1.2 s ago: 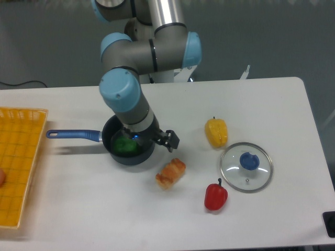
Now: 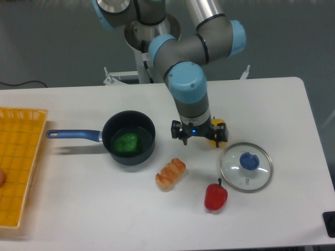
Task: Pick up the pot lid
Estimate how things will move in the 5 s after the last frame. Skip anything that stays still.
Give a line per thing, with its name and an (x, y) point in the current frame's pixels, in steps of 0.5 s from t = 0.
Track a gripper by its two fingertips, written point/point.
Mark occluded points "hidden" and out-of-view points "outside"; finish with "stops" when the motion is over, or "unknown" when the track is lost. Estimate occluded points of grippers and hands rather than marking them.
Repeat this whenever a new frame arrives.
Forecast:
gripper: (216, 144)/(186, 141) (238, 146)/(208, 145) (258, 154)/(230, 146) (262, 158)/(234, 151) (264, 162)/(236, 155) (266, 164)/(239, 157) (266, 165)/(239, 158) (266, 166)/(238, 160) (264, 167)/(238, 161) (259, 167)/(241, 163) (257, 166)/(243, 163)

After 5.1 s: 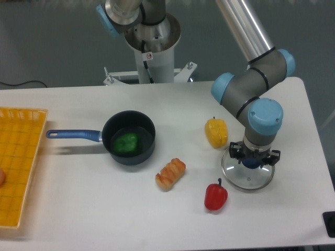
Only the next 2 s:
glass pot lid with blue knob: (248, 165) (241, 157) (233, 150) (226, 144) (224, 143)
gripper: (257, 165)/(243, 162) (252, 156)/(238, 153) (243, 149)/(229, 145) (235, 144)/(220, 139) (233, 142)/(218, 138)

